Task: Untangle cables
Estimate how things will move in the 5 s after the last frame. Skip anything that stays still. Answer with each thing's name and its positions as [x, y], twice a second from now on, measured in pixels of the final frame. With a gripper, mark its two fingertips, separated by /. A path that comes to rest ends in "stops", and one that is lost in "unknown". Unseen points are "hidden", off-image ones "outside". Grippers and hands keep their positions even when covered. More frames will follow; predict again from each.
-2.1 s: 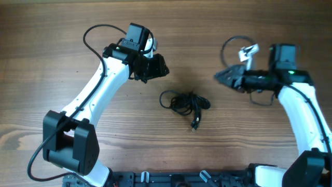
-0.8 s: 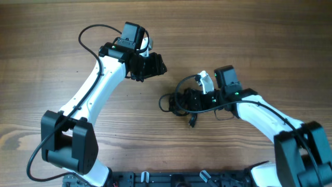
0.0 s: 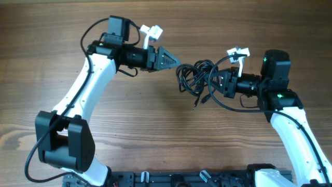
tangled black cables: [198, 80] [197, 80] [198, 78] [199, 76] [200, 74] [209, 85] [208, 79] [203, 63] [194, 62] [192, 65] [192, 68]
robot's left gripper: [173, 65]/[179, 63] [183, 72]/[190, 69] [193, 75]/[193, 75] [185, 72]/[185, 72] [168, 73]/[168, 73] [195, 79]/[195, 79] [203, 69]/[203, 69] [197, 57]/[198, 57] [177, 65]/[177, 65] [185, 76]/[185, 76] [186, 77]/[186, 76]
robot's right gripper: [203, 77]/[203, 77] [203, 77]/[203, 77] [205, 69]/[205, 69] [229, 60]/[228, 60] [233, 58]/[233, 58] [222, 57]/[221, 58] [220, 56]/[220, 57] [221, 56]/[224, 67] [231, 64]/[246, 70] [204, 72]/[218, 74] [197, 74]/[197, 74]

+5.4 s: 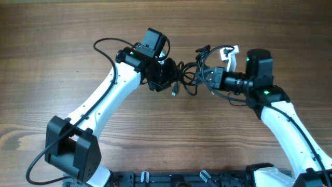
tangled black cables: [193, 71] [209, 65] [214, 63] [215, 62] [214, 61] [213, 60] [203, 73] [194, 80] [187, 87] [183, 91] [183, 91]
robot's left gripper: [170, 85]/[181, 79] [165, 73]/[178, 72] [179, 60]/[190, 61] [195, 69]/[202, 69] [205, 77]/[208, 76] [191, 70]/[191, 70] [177, 69]/[177, 69] [156, 68]/[156, 68] [153, 72]/[153, 72] [133, 67]/[133, 67] [126, 68]/[126, 68]
robot's right gripper: [198, 74]/[198, 74] [221, 68]/[221, 68] [221, 66]/[221, 66] [222, 67]/[221, 67] [222, 66]/[222, 66] [221, 63]/[221, 64] [212, 72]/[212, 73] [198, 77]/[198, 78] [215, 80]/[225, 85] [184, 69]/[196, 68] [161, 73]/[172, 73]

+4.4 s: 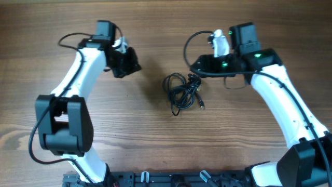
tangled black cables: [183, 91] [183, 91] [183, 91] [178, 91] [174, 90] [172, 89] [171, 87] [173, 83] [176, 80] [178, 76] [181, 70]
robot's left gripper: [142, 69]/[142, 68] [126, 67]/[126, 67] [126, 69]/[126, 69] [125, 69]/[126, 69] [125, 69]/[125, 69] [144, 61]/[144, 61] [165, 65]/[167, 64] [164, 75]/[165, 76] [167, 81]/[168, 81] [170, 79]/[170, 79] [169, 81]/[171, 81]
robot's right gripper: [191, 69]/[203, 68] [162, 74]/[175, 73] [159, 77]/[168, 80] [158, 78]/[165, 80] [151, 81]/[152, 81] [164, 70]/[164, 70] [164, 71]/[164, 71] [164, 70]/[164, 70] [178, 61]/[178, 61] [187, 61]/[188, 61] [190, 47]/[190, 47]

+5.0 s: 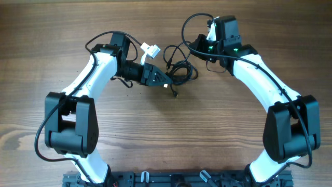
tangled black cables: [181, 70] [177, 72] [176, 74] [175, 75] [175, 75] [175, 75] [180, 69] [183, 69] [181, 72] [179, 73] [177, 70]
robot's left gripper: [169, 81]/[171, 81] [164, 73]/[169, 72] [154, 69]/[160, 68] [160, 74]/[162, 74] [160, 72]/[162, 72] [164, 76]/[165, 76] [165, 76]/[170, 75] [159, 75]/[164, 73] [159, 72]/[166, 70] [161, 71]/[168, 69] [161, 79]/[161, 79]
robot's right gripper: [190, 47]/[190, 47] [181, 55]/[182, 55] [175, 61]/[175, 61] [173, 62]/[173, 62] [172, 63]/[172, 63] [174, 61]/[174, 61] [180, 53]/[180, 53] [198, 54]/[198, 55] [183, 64]/[183, 64] [181, 65]/[182, 66] [182, 56]/[182, 56]

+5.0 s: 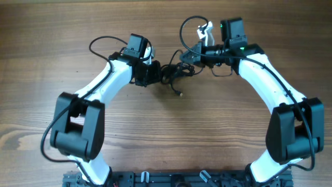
tangled black cables: [177, 70] [178, 68] [170, 54] [142, 51] [153, 61] [159, 72] [156, 75] [159, 80] [184, 78] [181, 81] [179, 82]
robot's left gripper: [161, 79]/[161, 79] [160, 74]/[160, 74] [152, 50]/[152, 50] [132, 40]/[132, 40] [141, 47]/[141, 47] [141, 56]/[141, 56] [117, 52]/[117, 52] [86, 74]/[86, 74] [88, 72]/[88, 72] [149, 72]/[161, 61] [168, 77]/[177, 67]
robot's right gripper: [182, 56]/[182, 56] [192, 43]/[193, 43] [201, 71]/[203, 71] [186, 82]/[201, 82] [167, 74]/[179, 71] [169, 70]/[176, 69] [176, 79]/[176, 79] [183, 83]/[184, 83] [201, 71]/[201, 71] [195, 74]/[195, 74] [195, 75]/[195, 75]

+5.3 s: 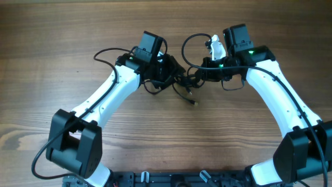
tangled black cables: [179, 82] [182, 77] [185, 72] [175, 66] [164, 61] [155, 66] [154, 68] [154, 67] [157, 67] [161, 70] [166, 64]
robot's left gripper: [175, 80]/[185, 71] [183, 80]/[190, 75] [183, 72]/[184, 72] [171, 67]/[171, 67] [153, 56]/[153, 56] [152, 67]/[152, 67] [152, 68]/[152, 68] [152, 62]/[152, 62] [152, 62]/[152, 62] [153, 63]/[154, 63] [149, 69]/[149, 69]
robot's right gripper: [196, 75]/[196, 75] [196, 76]/[196, 76] [193, 75]/[199, 75] [183, 67]/[192, 64] [162, 66]/[165, 64] [158, 56]/[161, 55] [151, 72]/[154, 71] [153, 76]/[156, 74] [151, 73]/[152, 72] [163, 67]/[163, 67] [159, 64]/[159, 64]

